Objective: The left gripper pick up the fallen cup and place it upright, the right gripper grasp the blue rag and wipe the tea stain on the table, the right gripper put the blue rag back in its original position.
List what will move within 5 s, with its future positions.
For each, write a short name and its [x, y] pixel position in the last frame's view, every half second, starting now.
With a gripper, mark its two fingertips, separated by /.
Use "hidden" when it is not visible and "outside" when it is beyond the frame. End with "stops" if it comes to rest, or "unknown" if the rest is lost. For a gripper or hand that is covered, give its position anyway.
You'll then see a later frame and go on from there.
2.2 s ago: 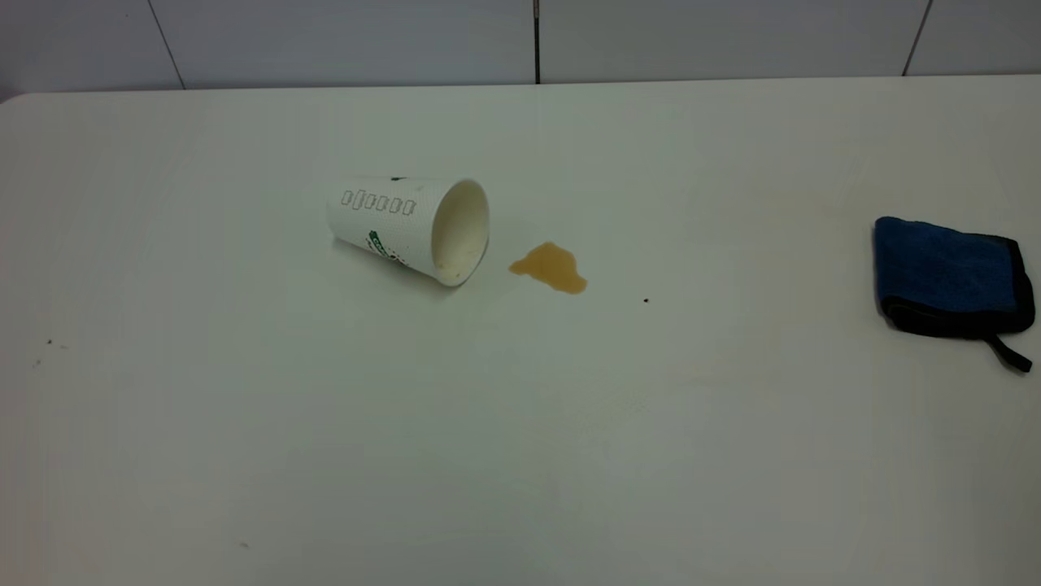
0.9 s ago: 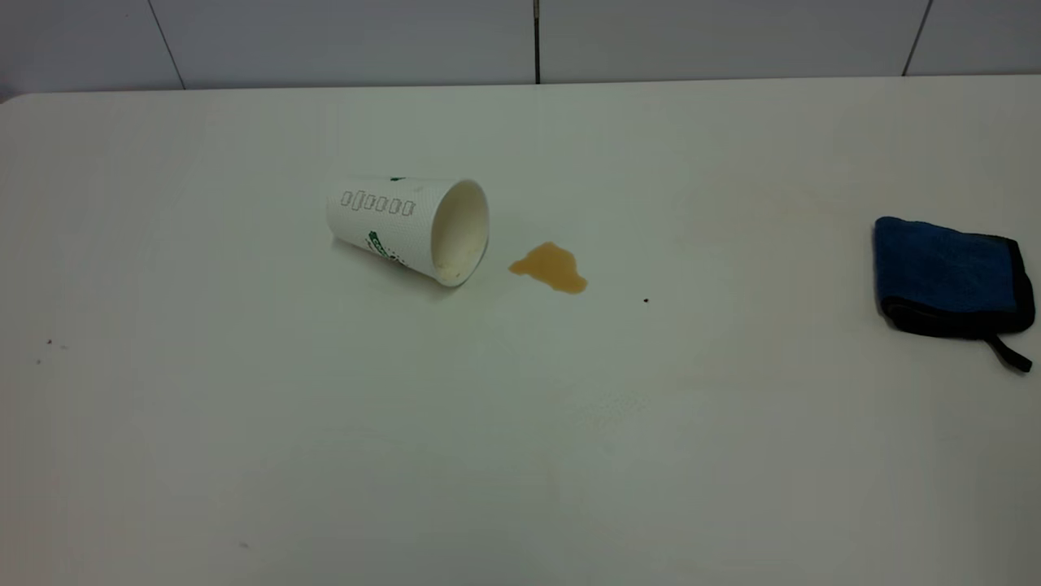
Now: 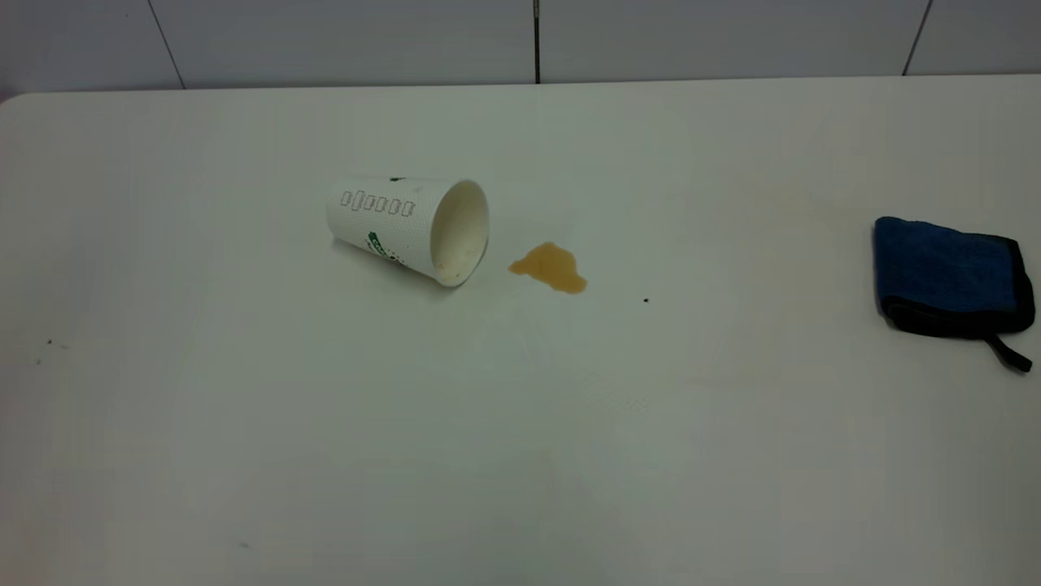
white paper cup: [410, 230] [410, 230] [410, 230] [410, 230] [410, 230] [410, 230] [410, 230] [390, 202] [365, 165] [361, 154] [378, 185]
robot's left gripper: outside [197, 20]/[261, 44] [484, 146]/[543, 179] [454, 92]/[503, 131] [425, 129]/[477, 175] [432, 135]/[483, 180] [417, 167]/[464, 212] [364, 162]/[413, 202] [358, 142]/[360, 144] [296, 131]/[297, 131] [339, 165]/[339, 165]

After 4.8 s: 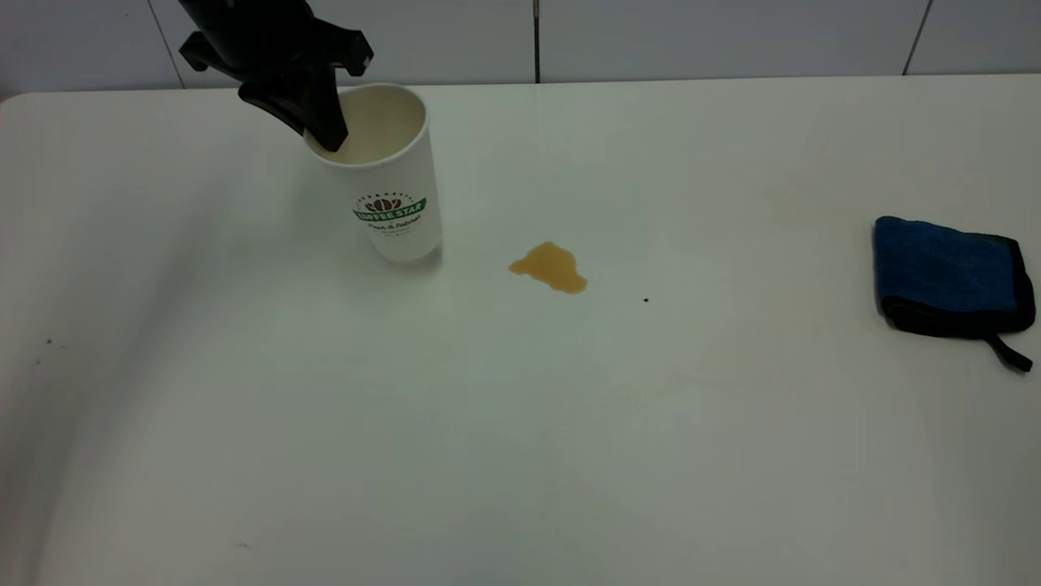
white paper cup: [381, 173] [376, 197] [373, 197] [364, 199] stops
robot's left gripper: [336, 141]/[337, 141] [335, 163]/[336, 163] [323, 159]/[346, 162] [302, 88]/[352, 94] outside outside outside outside outside stops
robot's right gripper: outside outside outside outside outside outside outside outside outside outside [923, 132]/[998, 115]

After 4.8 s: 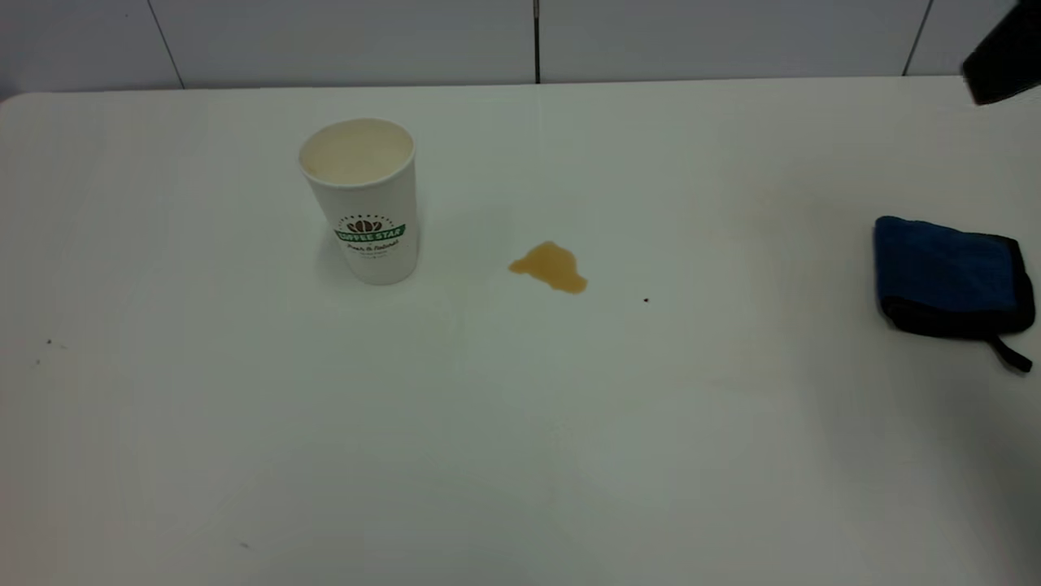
blue rag with black trim: [953, 280] [953, 280] [952, 280] [919, 279] [755, 272] [591, 266] [580, 278] [588, 257] [603, 339] [700, 318] [811, 272]
robot's right gripper: [982, 80]/outside [920, 202]/[987, 186] [939, 245]/[1004, 232] [932, 282]/[969, 277] [702, 202]/[706, 201] [549, 230]/[552, 228] [558, 314]/[561, 312] [610, 226]/[614, 224] [567, 360]/[570, 358] [826, 268]/[830, 267] [867, 246]/[888, 241]

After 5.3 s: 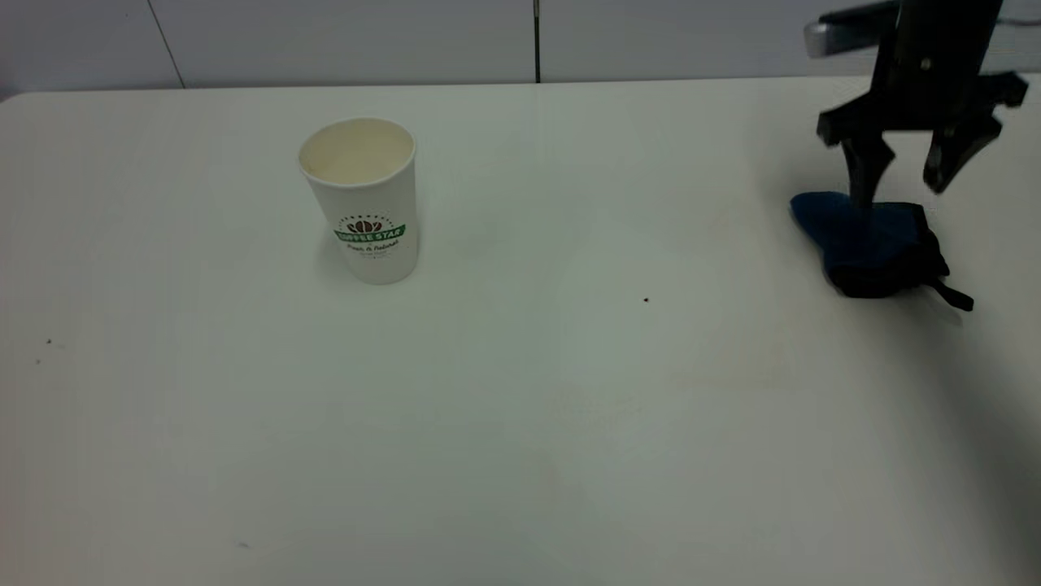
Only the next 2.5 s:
robot's right gripper: [863, 192]/[935, 177] outside outside outside outside outside

